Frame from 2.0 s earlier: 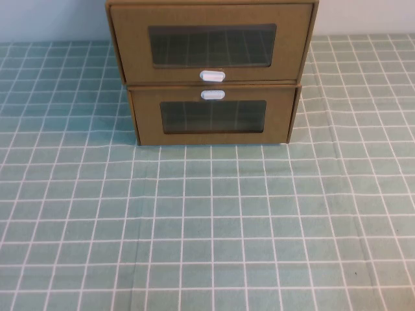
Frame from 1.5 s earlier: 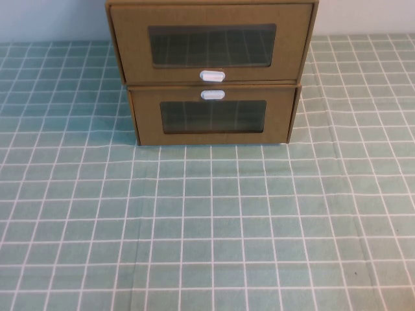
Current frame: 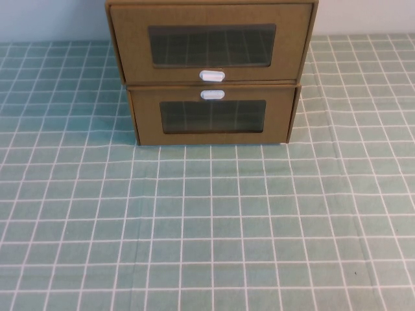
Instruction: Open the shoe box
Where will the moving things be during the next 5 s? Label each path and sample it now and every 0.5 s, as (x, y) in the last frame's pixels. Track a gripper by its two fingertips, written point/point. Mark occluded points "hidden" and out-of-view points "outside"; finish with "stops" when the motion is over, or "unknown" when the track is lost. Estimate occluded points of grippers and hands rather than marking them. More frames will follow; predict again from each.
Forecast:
brown cardboard shoe box drawer: (211, 44) (211, 44) (211, 44) (213, 49) (214, 54) (214, 55) (214, 55) (214, 55) (213, 52) (213, 60) (213, 71)
right gripper: outside outside outside outside (322, 114)/(312, 138) (240, 112)/(233, 139) (216, 96)/(213, 120) (216, 79)/(214, 100) (217, 76)/(215, 89) (218, 98)/(215, 109) (219, 124)/(215, 137)

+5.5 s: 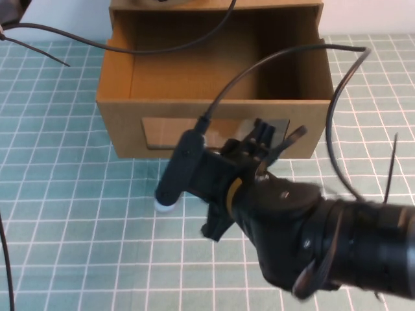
right gripper: (220, 150)/(215, 165) (227, 143)/(217, 165) outside outside outside outside outside outside outside outside outside

